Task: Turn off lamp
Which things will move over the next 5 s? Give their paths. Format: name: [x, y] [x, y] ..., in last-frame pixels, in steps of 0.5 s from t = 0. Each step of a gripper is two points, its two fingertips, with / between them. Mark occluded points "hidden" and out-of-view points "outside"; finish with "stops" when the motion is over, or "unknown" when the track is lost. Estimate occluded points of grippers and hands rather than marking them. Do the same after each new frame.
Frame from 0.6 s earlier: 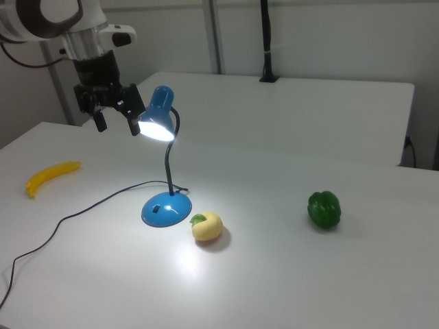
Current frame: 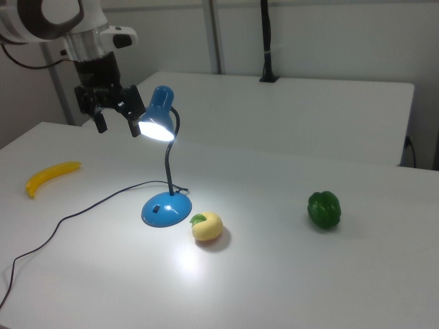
black robot gripper: [102, 132]/[136, 135] [110, 136]/[130, 138] [117, 140]/[124, 141] [121, 163]/[125, 164] [123, 190]/[127, 190] [129, 201]/[132, 201] [136, 204]/[139, 205] [142, 208]/[145, 209] [146, 209]/[149, 211] [149, 209]/[152, 211] [151, 211]/[154, 212]

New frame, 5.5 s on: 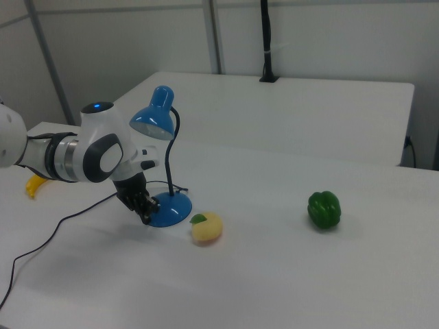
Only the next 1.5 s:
black robot gripper: [145, 222]/[147, 223] [139, 198]/[142, 199] [133, 173]/[136, 174] [126, 149]/[131, 150]

